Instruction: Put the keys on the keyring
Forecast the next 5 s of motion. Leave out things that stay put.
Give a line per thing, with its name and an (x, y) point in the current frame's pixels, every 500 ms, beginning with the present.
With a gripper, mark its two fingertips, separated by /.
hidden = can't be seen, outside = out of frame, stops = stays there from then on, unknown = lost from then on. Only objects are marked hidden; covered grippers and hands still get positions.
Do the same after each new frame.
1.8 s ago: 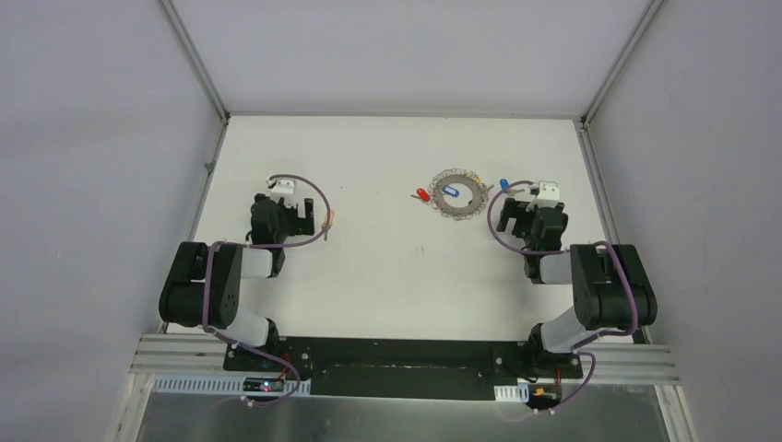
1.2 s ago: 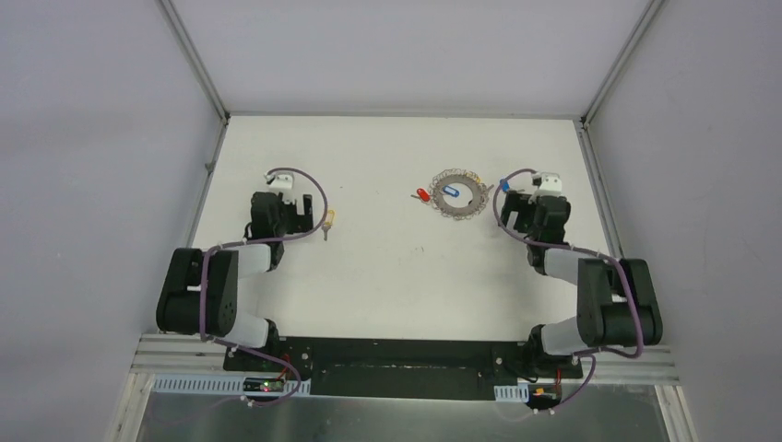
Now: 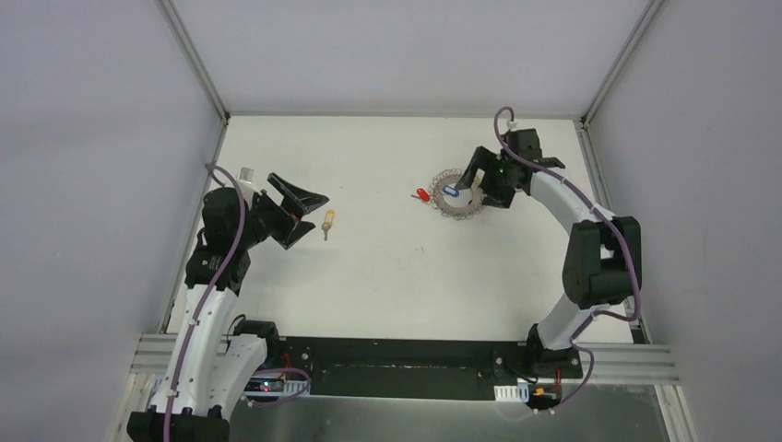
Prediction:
large metal keyring disc with tagged keys: (458, 194) (455, 199) (447, 213) (425, 245) (412, 263) (412, 263) (406, 270) (406, 272) (406, 272) (399, 273) (397, 274)
robot's left gripper: (312, 222)/(324, 196) (320, 218)/(328, 192) (323, 222)/(331, 196) (337, 244)/(347, 218) (352, 256)/(366, 233) (364, 280)/(381, 261) (365, 288)/(384, 273) (341, 268)/(365, 261) (311, 263)/(340, 250) (324, 278)/(351, 263) (348, 291)/(374, 276)
robot's right gripper: (456, 187)/(481, 202) (426, 183)/(453, 189) (421, 200)/(448, 204) (385, 253)/(411, 257) (403, 229)/(428, 235) (416, 231)/(441, 239) (410, 267)/(435, 275) (420, 266)/(446, 271) (425, 262)/(452, 270) (401, 280)/(426, 287) (408, 280)/(433, 285)

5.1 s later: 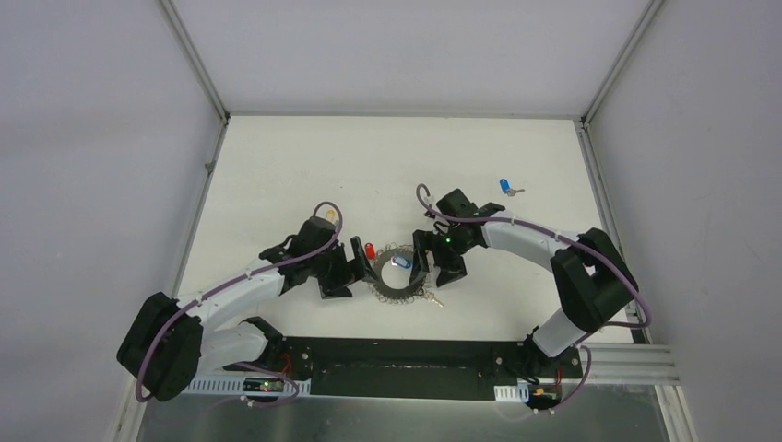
robot's left gripper: (353, 294)/(378, 280) (357, 295)/(379, 284) (353, 294)/(374, 283) (352, 296)/(374, 284) (352, 299)/(374, 286) (352, 299)/(374, 287) (352, 299)/(374, 287) (352, 298)/(374, 286) (353, 296)/(375, 284) (356, 295)/(373, 285) (374, 291)/(384, 288)
robot's right gripper: (411, 282)/(435, 285) (415, 288)/(436, 286) (406, 295)/(413, 292) (416, 293)/(423, 290) (413, 295)/(427, 288) (425, 286)/(430, 283) (435, 273)/(441, 270) (427, 274)/(445, 273) (406, 286)/(422, 288) (406, 283)/(421, 283) (412, 281)/(427, 281)

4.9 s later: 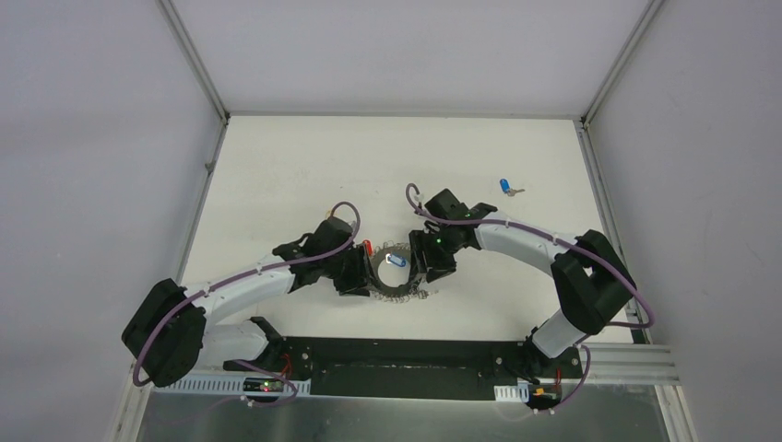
robot's left gripper: (371, 293)/(381, 289) (395, 284)/(404, 283) (377, 272)/(383, 272) (364, 281)/(370, 279) (388, 283)/(391, 283) (394, 293)/(397, 293) (368, 290)/(373, 288) (351, 296)/(359, 291) (365, 296)/(370, 293) stops
robot's right gripper: (410, 281)/(426, 280) (417, 284)/(432, 286) (392, 293)/(406, 294) (405, 281)/(418, 283) (412, 284)/(424, 285) (409, 289)/(420, 290) (395, 291)/(404, 288) (381, 297)/(390, 293) (382, 296)/(391, 292) (389, 293)/(398, 291) (387, 292)/(390, 291)

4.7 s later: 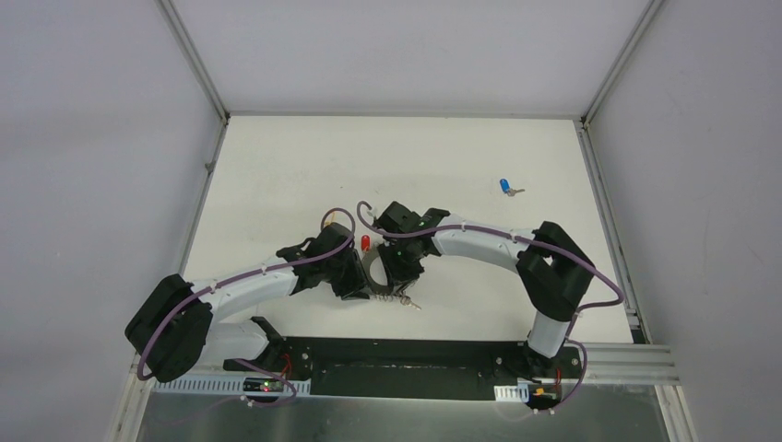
robot's left gripper: (369, 295)/(375, 293) (369, 296)/(374, 293) (369, 296)/(374, 294) (369, 297)/(374, 295) (369, 296)/(374, 293) (363, 295)/(368, 293) (370, 287)/(376, 285) (373, 290)/(378, 288) (371, 273)/(376, 272) (346, 272)/(354, 271) (346, 287)/(354, 285)
robot's right gripper: (390, 292)/(394, 291) (397, 292)/(399, 292) (409, 286)/(410, 286) (423, 275)/(424, 274) (420, 278)/(429, 276) (412, 287)/(424, 286) (406, 286)/(418, 286) (401, 287)/(413, 287) (407, 277)/(418, 278) (406, 264)/(416, 266) (417, 263)/(427, 265)

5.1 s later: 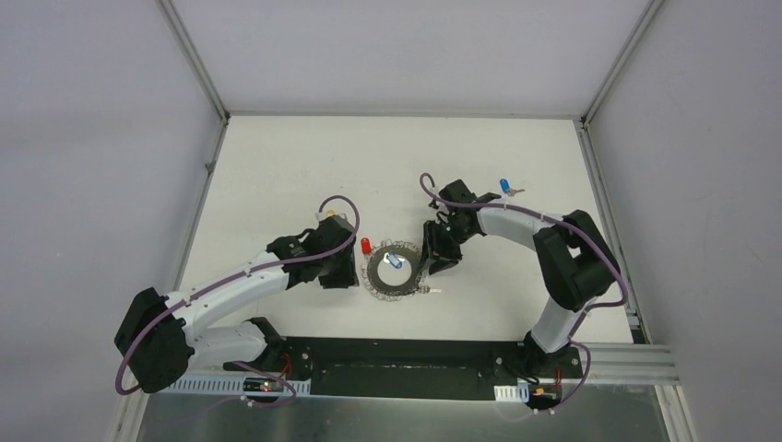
large metal keyring disc with tagged keys: (392, 270) (392, 270) (392, 270) (392, 270) (385, 276) (374, 289) (364, 300) stops
robot's left gripper: (348, 284)/(356, 283) (349, 283)/(357, 282) (349, 281)/(357, 280) (349, 283)/(357, 282) (351, 281)/(359, 280) (350, 282)/(358, 281) (350, 276)/(357, 275) (346, 275)/(354, 276) (371, 269)/(377, 273) (390, 268)/(394, 272) (389, 270)/(393, 274)
robot's right gripper: (419, 271)/(428, 273) (408, 300)/(408, 300) (387, 296)/(396, 296) (415, 272)/(426, 274) (404, 292)/(409, 292) (381, 294)/(395, 295) (387, 258)/(395, 260) (382, 271)/(391, 273) (401, 275)/(410, 278) (423, 274)/(433, 278) (435, 291)/(445, 295)

